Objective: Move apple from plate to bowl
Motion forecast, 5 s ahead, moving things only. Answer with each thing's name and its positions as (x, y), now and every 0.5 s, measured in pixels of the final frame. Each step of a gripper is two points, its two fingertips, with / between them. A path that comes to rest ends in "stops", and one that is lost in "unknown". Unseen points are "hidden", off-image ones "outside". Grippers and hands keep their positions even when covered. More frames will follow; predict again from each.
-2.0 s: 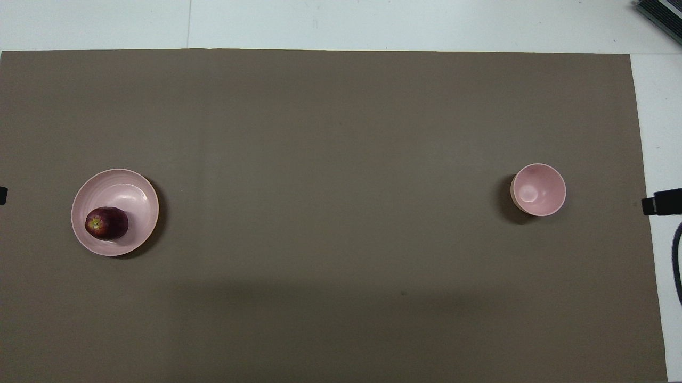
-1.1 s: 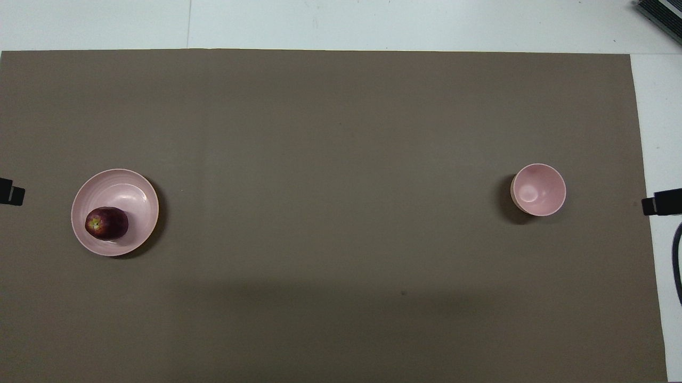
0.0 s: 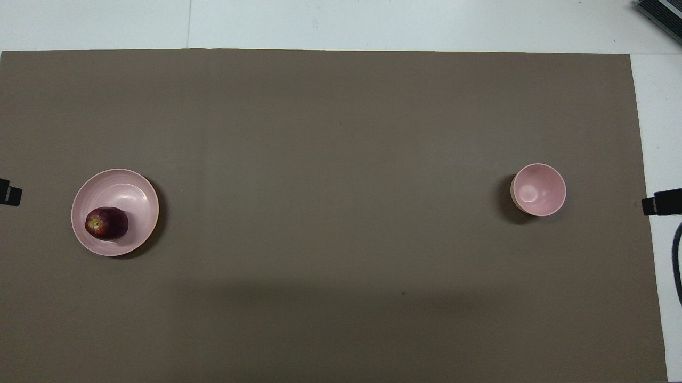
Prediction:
dark red apple: (107, 223) (107, 223) (107, 223) (107, 223) (107, 223) (107, 223) (107, 223) (107, 223) (113, 222) (156, 221) (227, 226)
robot's left gripper: (13, 196)/outside (26, 201)/outside (64, 203)/(9, 202) (85, 211)/(35, 211) (104, 216)/(59, 216) (119, 222)/(77, 224) (120, 222)/(81, 225) (117, 222)/(88, 223) (121, 219)/(92, 221) (167, 218)/(141, 221) (237, 224)/(214, 228)
robot's right gripper: outside/(648, 207) outside/(648, 207) outside/(648, 207) outside/(648, 207) outside/(647, 208) outside/(647, 208) outside/(647, 208) outside/(647, 208) outside/(646, 209) outside/(627, 217) (609, 219)/(560, 209)

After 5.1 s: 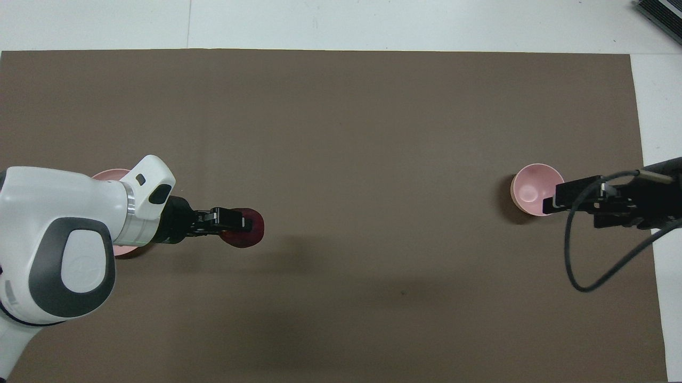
dark red apple: (241, 228) (307, 207) (348, 194) (369, 191) (374, 194) (375, 196) (375, 196) (375, 196) (375, 196) (385, 192) (414, 185)
robot's left gripper: (252, 223)/(228, 228) (313, 201)/(293, 212) (352, 188)/(332, 202) (376, 186)/(355, 200) (381, 190)/(359, 203) (382, 191)/(360, 204) (382, 191)/(361, 204) (382, 191)/(361, 204) (382, 191)/(361, 204) (381, 185)/(357, 200) (359, 171)/(331, 190)
robot's right gripper: (590, 221)/(542, 207) (518, 225)/(482, 191) (471, 213)/(449, 167) (422, 213)/(402, 165) (413, 213)/(395, 164) (397, 220)/(377, 171) (393, 220)/(372, 171) (390, 218)/(370, 171) (385, 214)/(369, 174) (391, 210)/(375, 171) (422, 201)/(404, 164)

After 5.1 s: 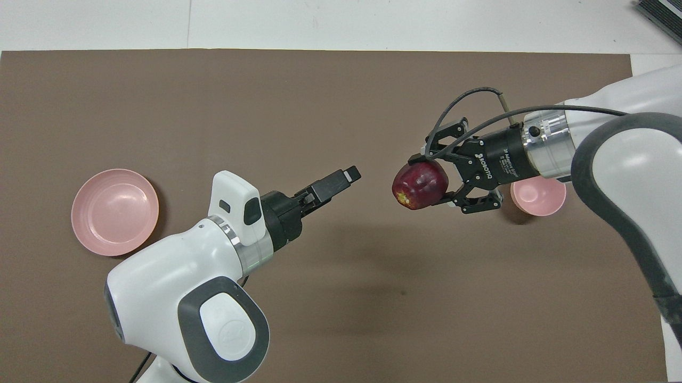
dark red apple: (420, 184) (475, 185) (511, 185) (534, 187) (543, 188) (542, 188) (540, 188) (537, 189) stops
robot's left gripper: (354, 171)/(326, 189) (310, 191)/(276, 199) (210, 214)/(169, 212) (129, 190)/(81, 189) (52, 194)/outside (33, 195)/outside stops
robot's right gripper: (431, 199)/(411, 163) (488, 190)/(459, 168) (536, 171)/(503, 167) (557, 176)/(526, 178) (556, 180)/(525, 182) (556, 181)/(525, 183) (554, 181)/(524, 183) (552, 181)/(522, 183) stops

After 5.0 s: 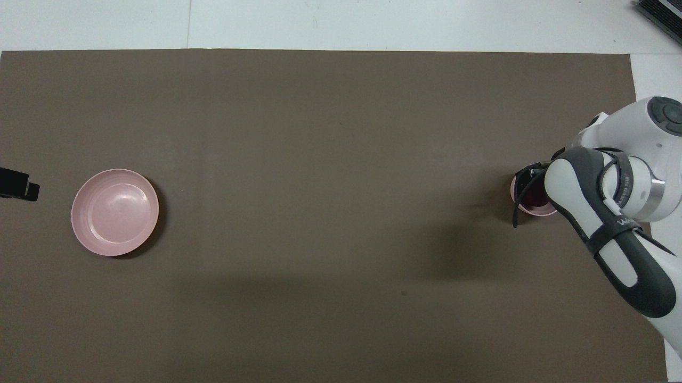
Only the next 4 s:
robot's right gripper: (548, 182)/(519, 184) (548, 182)/(519, 184) (549, 182)/(518, 184) (553, 181)/(517, 183) (564, 166)/(526, 169) (573, 166)/(529, 166) (628, 184)/(576, 182) outside/(625, 202) outside/(642, 210)

